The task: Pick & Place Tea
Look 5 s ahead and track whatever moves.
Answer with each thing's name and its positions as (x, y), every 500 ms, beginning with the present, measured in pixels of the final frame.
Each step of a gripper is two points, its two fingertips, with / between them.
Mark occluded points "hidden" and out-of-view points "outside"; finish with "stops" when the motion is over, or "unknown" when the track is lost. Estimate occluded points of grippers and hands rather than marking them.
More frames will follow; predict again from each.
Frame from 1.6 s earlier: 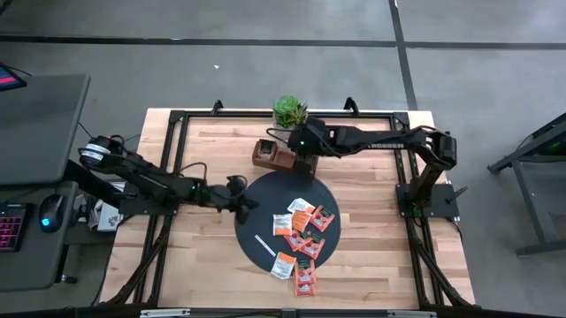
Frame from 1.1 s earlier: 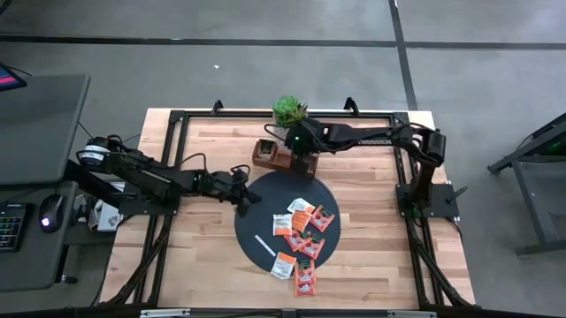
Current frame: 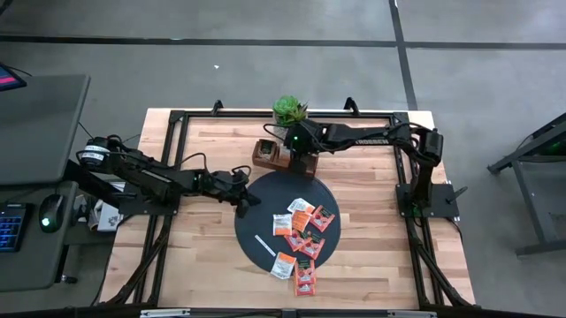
orange and white tea packet: (282, 224) (282, 224) (282, 224) (282, 224) (283, 224) (283, 223) (283, 223) (282, 222) (282, 222) (281, 222) (279, 211)
robot's left gripper: (261, 202)/(261, 202) (261, 208)/(261, 208) (262, 227)/(262, 227) (281, 236)/(281, 236) (277, 234)/(277, 234) (275, 232)/(275, 232) stops
robot's right gripper: (291, 153)/(293, 145) (286, 162)/(289, 153) (283, 197)/(284, 187) (289, 216)/(289, 206) (292, 224)/(293, 215) (288, 222)/(289, 213) (286, 217)/(287, 209) (287, 221)/(288, 213) (287, 217)/(287, 216) (286, 216)/(286, 216) (285, 208)/(285, 208)

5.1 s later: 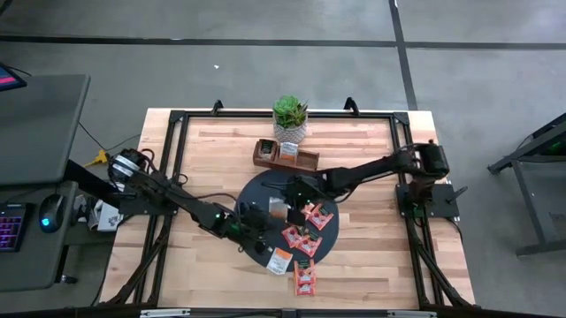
orange and white tea packet: (279, 208) (282, 173) hidden hidden (286, 151) stops
robot's left gripper: (272, 226)/(272, 226) (262, 219)/(262, 219) (269, 211)/(269, 211) (270, 212)/(270, 212) (270, 212)/(270, 212) (270, 212)/(270, 212) (270, 212)/(270, 212) (270, 213)/(270, 213) (267, 224)/(267, 224) (263, 250)/(263, 250) (278, 282)/(278, 282)
robot's right gripper: (284, 202)/(284, 202) (289, 170)/(289, 170) (293, 145)/(293, 145) (290, 147)/(290, 147) (293, 150)/(293, 150) (294, 151)/(294, 151) (292, 154)/(292, 153) (290, 160)/(293, 150) (288, 193)/(288, 186) (294, 234)/(294, 234) (292, 256)/(292, 256)

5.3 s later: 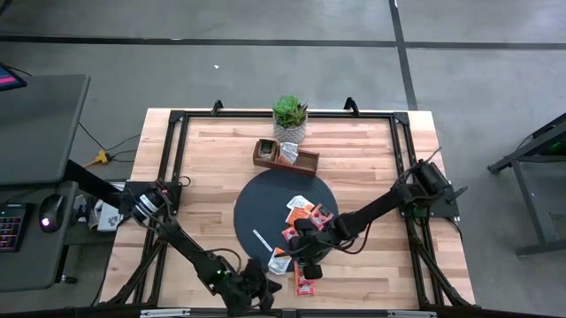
robot's left gripper: (282, 288)/(282, 288) (279, 281)/(279, 281) (276, 277)/(276, 277) (273, 274)/(273, 274) (275, 266)/(275, 266) (276, 269)/(276, 269) (275, 267)/(275, 267) (275, 268)/(275, 268) (276, 269)/(276, 269) (280, 270)/(280, 270) (275, 265)/(282, 264)

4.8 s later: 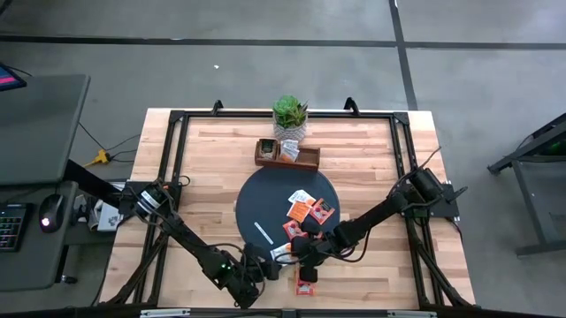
orange and white tea packet: (283, 254) (283, 254) (283, 254) (283, 253) (284, 253) (284, 244) (280, 197) hidden hidden hidden hidden
robot's left gripper: (278, 267)/(282, 267) (274, 265)/(282, 263) (278, 257)/(287, 255) (281, 257)/(282, 257) (281, 257)/(281, 257) (281, 247)/(281, 247) (277, 198)/(277, 198) (279, 153)/(279, 153) (286, 150)/(286, 150) stops
robot's right gripper: (294, 254)/(294, 254) (294, 254)/(294, 254) (294, 253)/(294, 253) (294, 253)/(294, 253) (294, 253)/(294, 253) (304, 236)/(304, 230) (318, 221)/(319, 214) (316, 212)/(318, 205) (316, 208)/(319, 201) stops

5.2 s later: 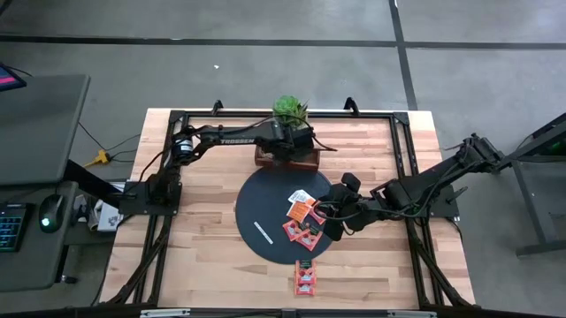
robot's left gripper: (285, 152)/(285, 152) (284, 151)/(284, 151) (287, 148)/(286, 153) (286, 140)/(284, 149) (288, 157)/(288, 163) (287, 188)/(287, 191) (281, 217)/(281, 220) (288, 224)/(289, 227) (294, 211)/(296, 214) (294, 211)/(296, 214) (289, 214)/(291, 216)
robot's right gripper: (316, 207)/(319, 200) (316, 207)/(319, 200) (316, 206)/(319, 200) (318, 207)/(320, 201) (319, 217)/(322, 211) (316, 221)/(316, 220) (314, 224)/(314, 224) (311, 227)/(311, 227) (313, 224)/(313, 224) (313, 223)/(313, 223) (313, 212)/(313, 212)

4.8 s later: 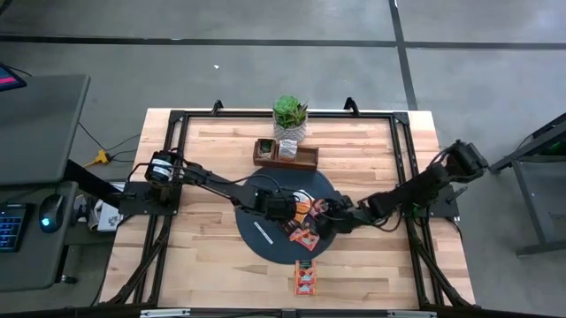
orange and white tea packet: (301, 210) (299, 210) (298, 210) (297, 210) (297, 209) (298, 208) (302, 200) (308, 184) (312, 176) (310, 183) (308, 194)
robot's left gripper: (288, 213)/(290, 215) (285, 213)/(287, 216) (284, 214)/(286, 216) (284, 214)/(286, 216) (285, 214)/(287, 216) (285, 215)/(287, 217) (281, 213)/(282, 215) (288, 214)/(289, 216) (295, 187)/(295, 188) (299, 178)/(299, 179) (294, 178)/(295, 179)
robot's right gripper: (314, 217)/(314, 217) (311, 207)/(312, 206) (307, 208)/(314, 204) (301, 207)/(307, 205) (302, 209)/(304, 208) (303, 209)/(303, 209) (308, 198)/(308, 198) (316, 182)/(316, 182) (321, 184)/(321, 184) (321, 183)/(321, 183) (317, 198)/(317, 198)

